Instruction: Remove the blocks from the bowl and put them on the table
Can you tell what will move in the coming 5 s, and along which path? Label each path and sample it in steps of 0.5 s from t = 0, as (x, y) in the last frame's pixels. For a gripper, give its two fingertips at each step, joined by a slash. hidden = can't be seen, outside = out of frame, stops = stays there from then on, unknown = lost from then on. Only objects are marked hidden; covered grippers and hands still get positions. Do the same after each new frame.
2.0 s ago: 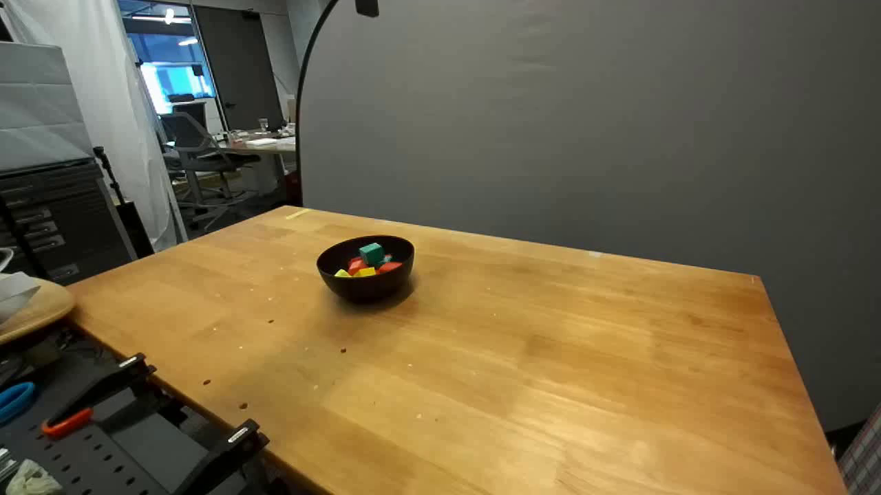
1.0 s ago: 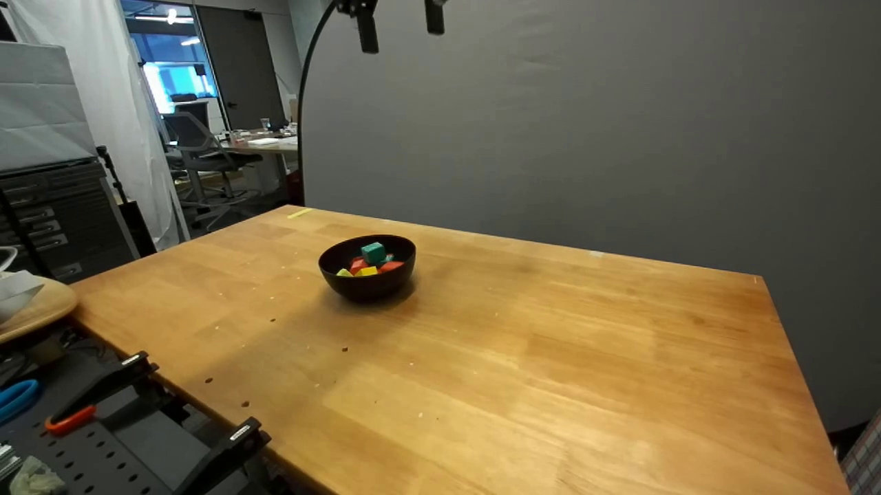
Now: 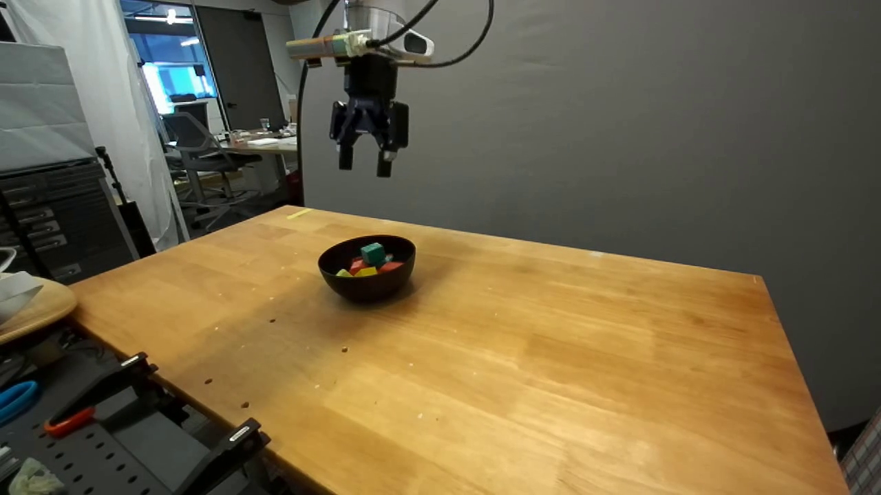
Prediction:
green block: (372, 254) (372, 254) (372, 254) (370, 254) (369, 253) (367, 251) (364, 247) (360, 242) (351, 234) (325, 213) (295, 222)
green block: (383, 261) (383, 261) (383, 261) hidden hidden hidden hidden hidden (350, 259) (366, 263) (369, 264)
gripper: (384, 178)/(348, 172) (383, 225)/(354, 213) (404, 241)/(377, 228) (408, 248)/(381, 235) (402, 262)/(376, 249) (388, 265)/(373, 257) (382, 261)/(373, 256) (373, 251)/(364, 246) (366, 226)/(356, 221) (338, 203)/(326, 199) (301, 213)/(288, 211)

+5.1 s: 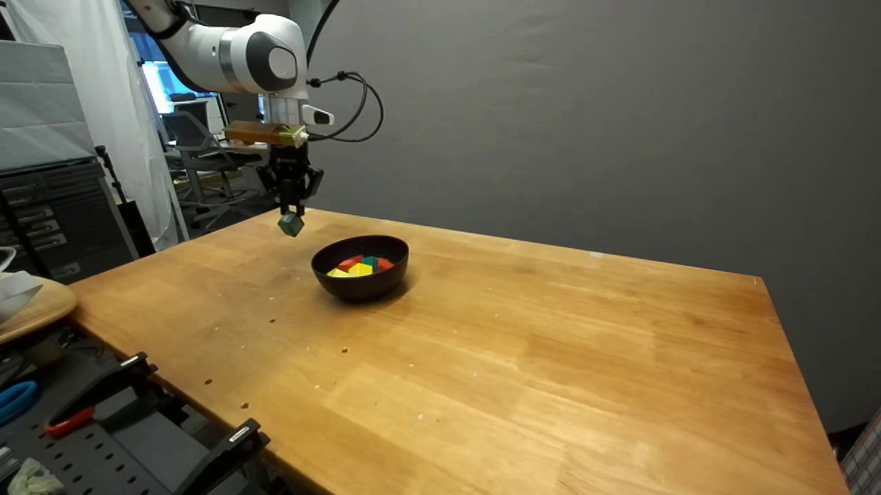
green block: (290, 224) (292, 247) stops
gripper: (300, 216)/(287, 215) (320, 217)/(293, 215) (333, 187)/(292, 186) (361, 238)/(325, 228) (368, 256)/(332, 245) (366, 270)/(328, 262) (358, 282)/(331, 277) (353, 272)/(339, 270) (349, 239)/(344, 238) (367, 256)/(339, 251) (384, 265)/(347, 258)

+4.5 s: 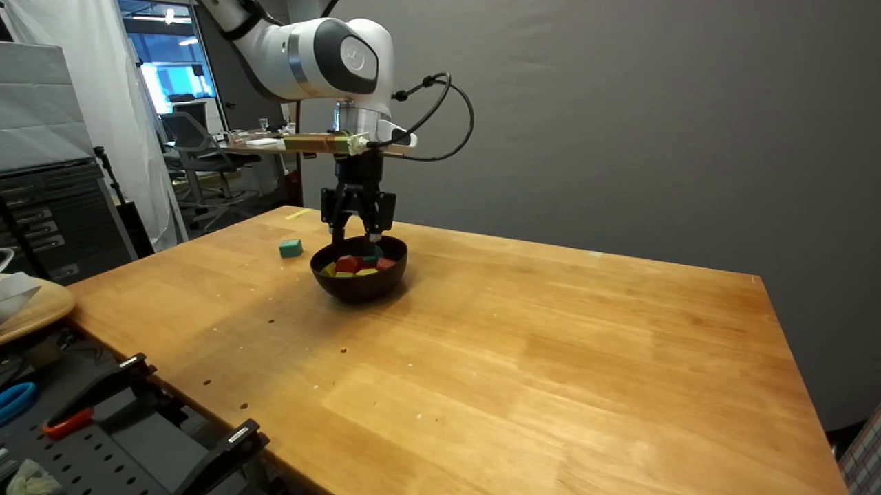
gripper: (369, 256)/(340, 251) (384, 266)/(347, 259) (386, 270)/(353, 263) (388, 271)/(355, 263) (384, 273)/(354, 262) (380, 277)/(354, 267) (375, 281)/(348, 273) (365, 286)/(350, 282) (361, 283)/(357, 282) (372, 264)/(363, 262) (375, 256)/(348, 246)

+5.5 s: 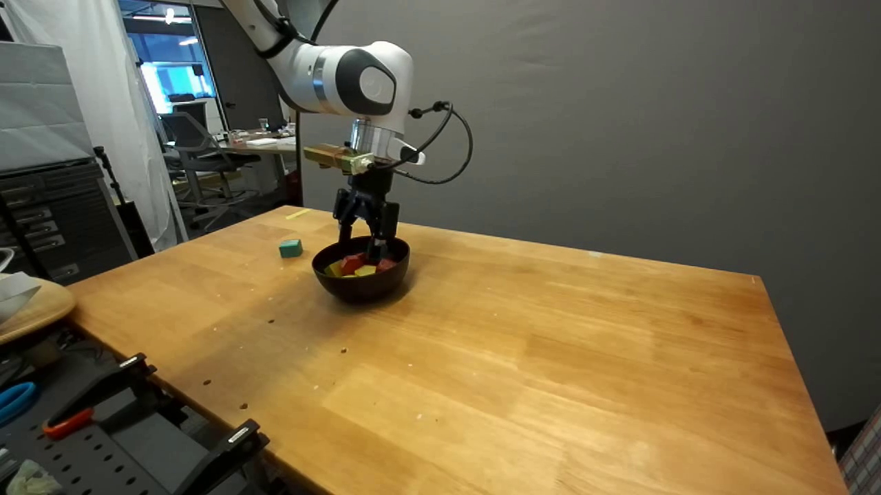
orange hexagonal block: (352, 264) (351, 264) (352, 261) (366, 249) (394, 278) (393, 337) stops
gripper: (374, 259)/(345, 247) (357, 266)/(345, 259) (354, 264)/(346, 258) (360, 237)/(354, 230) (390, 279)/(389, 267) (395, 325)/(396, 302) (392, 263)/(384, 240) (342, 214)/(318, 206) (345, 223)/(305, 220) (358, 211)/(310, 211) (374, 213)/(331, 213)

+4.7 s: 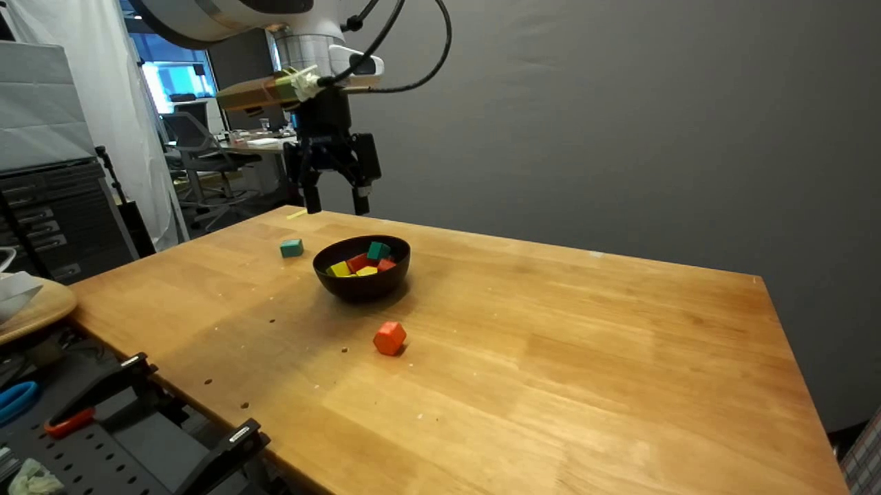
green block: (379, 252) (379, 252) (379, 252) (373, 257) (372, 258) (371, 258) (369, 258) (368, 257) (377, 251) (420, 229) (456, 217)
gripper: (362, 214)/(316, 214) (381, 217)/(340, 217) (399, 236)/(360, 234) (394, 264)/(369, 260) (399, 266)/(373, 260) (403, 255)/(380, 247) (395, 257)/(360, 245) (380, 262)/(356, 254) (374, 261)/(363, 257) (420, 200)/(407, 196) (462, 223)/(449, 221)

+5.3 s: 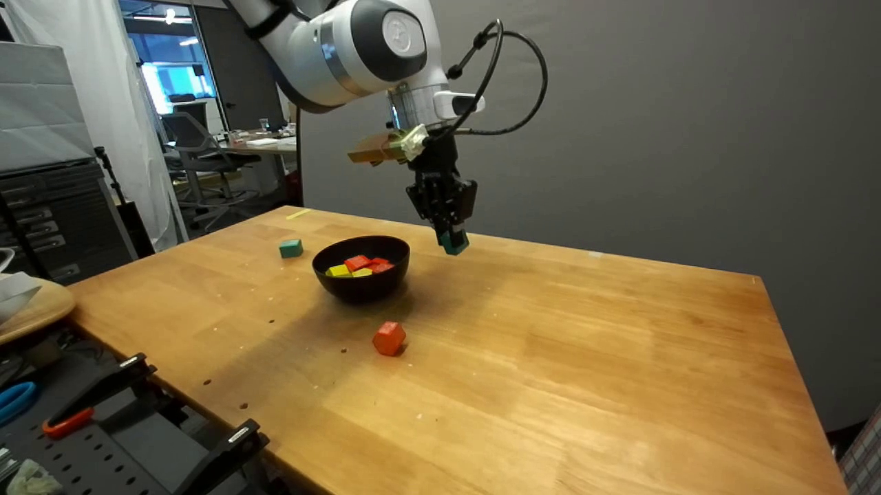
green block: (454, 242) (479, 264) (487, 271) stops
gripper: (459, 246)/(447, 245) (478, 276)/(457, 273) (461, 211)/(419, 207) (433, 182)/(389, 178) (411, 188)/(369, 177) (407, 217)/(364, 216) (381, 247)/(344, 240) (377, 274)/(348, 260) (392, 270)/(365, 255) (381, 268)/(356, 252) (370, 279)/(345, 263)

